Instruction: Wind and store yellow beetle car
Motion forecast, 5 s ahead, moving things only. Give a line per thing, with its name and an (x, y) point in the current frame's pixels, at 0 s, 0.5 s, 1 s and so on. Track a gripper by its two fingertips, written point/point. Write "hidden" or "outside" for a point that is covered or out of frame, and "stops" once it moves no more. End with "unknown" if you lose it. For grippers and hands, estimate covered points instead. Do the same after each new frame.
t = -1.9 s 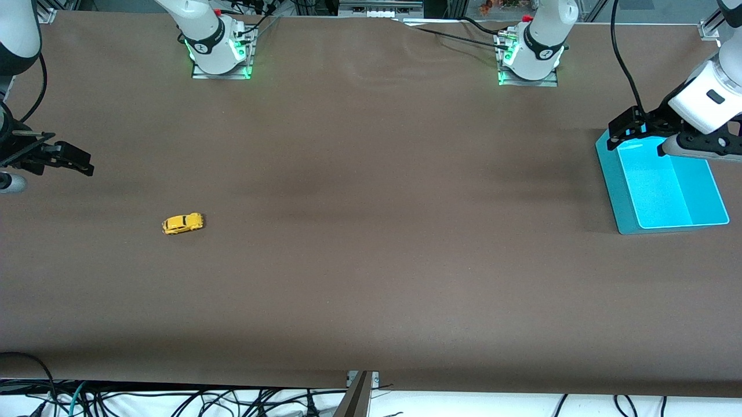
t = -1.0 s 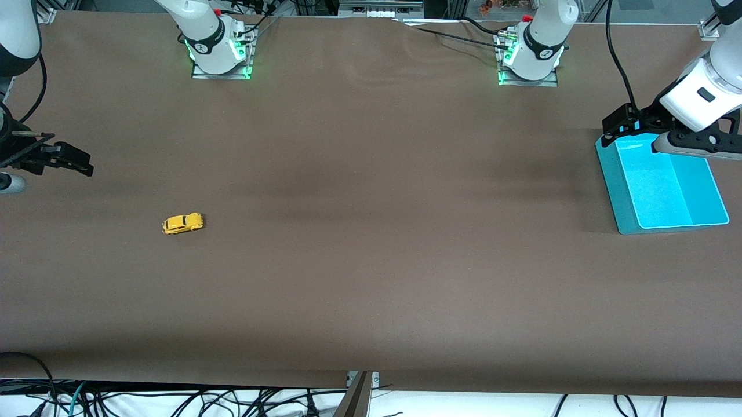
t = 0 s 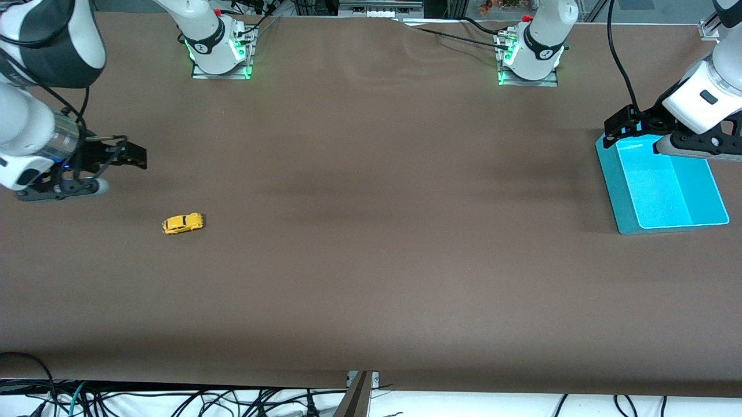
yellow beetle toy car: (183, 224) (183, 224) (183, 224) (183, 224) (183, 224) (183, 224) (183, 223) (181, 222) (179, 222) (164, 223) (144, 223)
robot's right gripper: (99, 169)/(141, 165) (119, 188)/(150, 163) (145, 217)/(159, 185) (163, 225)/(169, 195) (167, 226)/(170, 197) (179, 233)/(179, 206) (184, 229)/(184, 213) (183, 226)/(185, 214) (182, 227)/(184, 214) (155, 227)/(158, 215) (139, 228)/(142, 215)

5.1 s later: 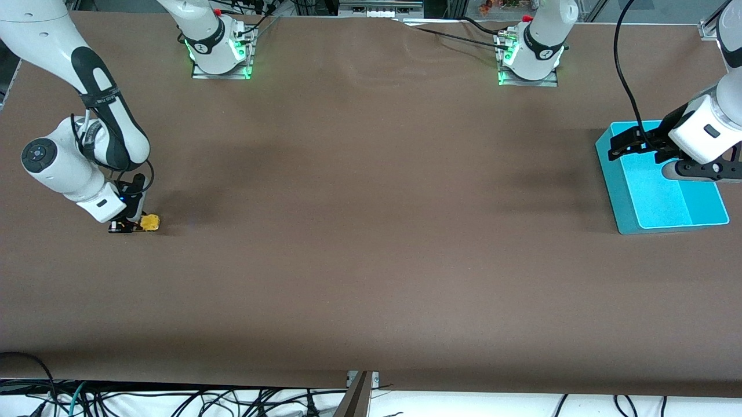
yellow beetle toy car: (139, 224) (169, 222) (290, 220) (378, 217) (465, 213) (524, 211) (527, 211) stops
robot's left gripper: (611, 156)/(654, 158) (628, 157)/(670, 156) (632, 156)/(673, 155) (630, 152)/(671, 151) (626, 152)/(667, 151) (604, 170)/(640, 169) (559, 185)/(592, 186) (536, 190)/(562, 208) (538, 198)/(547, 226) (534, 194)/(538, 222) (532, 203)/(533, 216)
robot's right gripper: (139, 228)/(142, 215) (131, 237)/(138, 208) (120, 240)/(127, 210) (100, 244)/(112, 212) (63, 244)/(92, 213) (87, 220)/(123, 206) (75, 201)/(115, 191) (43, 193)/(92, 183) (49, 182)/(97, 178) (57, 173)/(104, 170) (45, 171)/(91, 170)

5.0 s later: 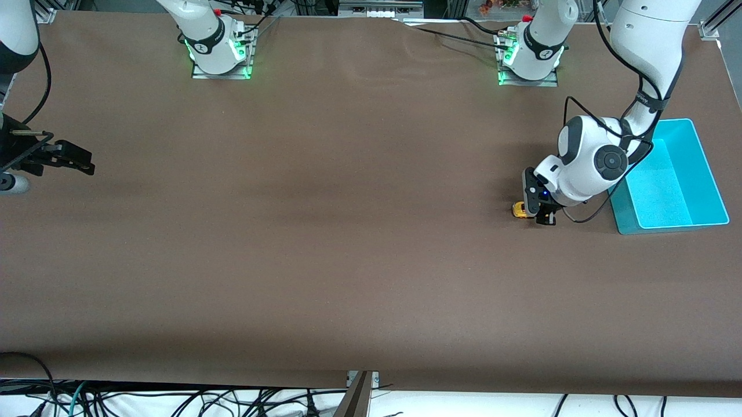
yellow beetle toy car: (531, 210) (571, 212) (645, 176) (658, 141) (645, 141) (633, 141) stops
robot's left gripper: (532, 203)/(533, 216) (571, 206)/(575, 220) (647, 168)/(650, 184) (660, 135)/(660, 149) (639, 133)/(638, 146) (635, 134)/(634, 154) (669, 132)/(672, 161) (682, 128)/(704, 157) (640, 141)/(678, 159) (606, 149)/(651, 150) (610, 151)/(653, 148)

